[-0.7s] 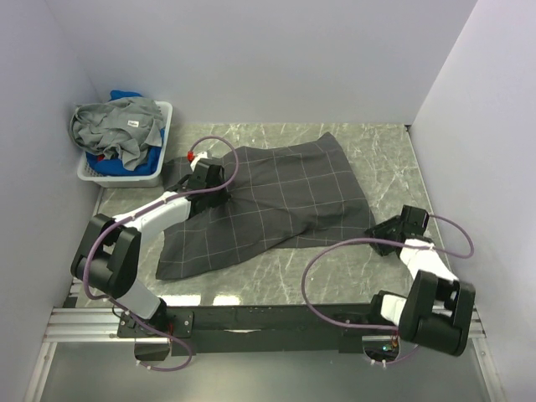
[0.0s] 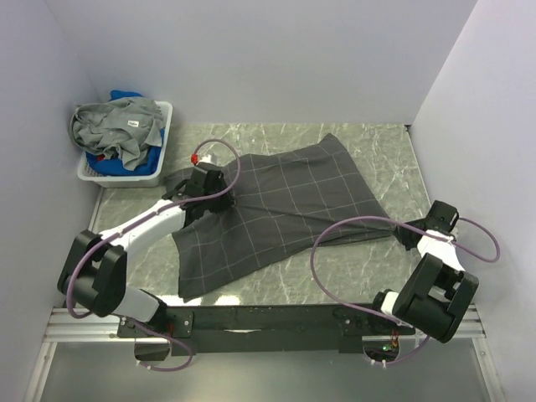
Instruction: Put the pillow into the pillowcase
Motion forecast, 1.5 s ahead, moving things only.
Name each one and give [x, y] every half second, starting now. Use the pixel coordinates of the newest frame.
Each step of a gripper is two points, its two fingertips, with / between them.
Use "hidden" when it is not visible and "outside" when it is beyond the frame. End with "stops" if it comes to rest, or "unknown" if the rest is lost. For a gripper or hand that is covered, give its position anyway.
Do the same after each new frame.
robot's left gripper: [234, 202]/[234, 202] [206, 204]/[228, 193] [193, 202]/[216, 191] [184, 208]/[209, 197]
robot's right gripper: [396, 233]/[396, 233] [389, 219]/[398, 243] [333, 208]/[354, 221] [332, 210]/[355, 220]

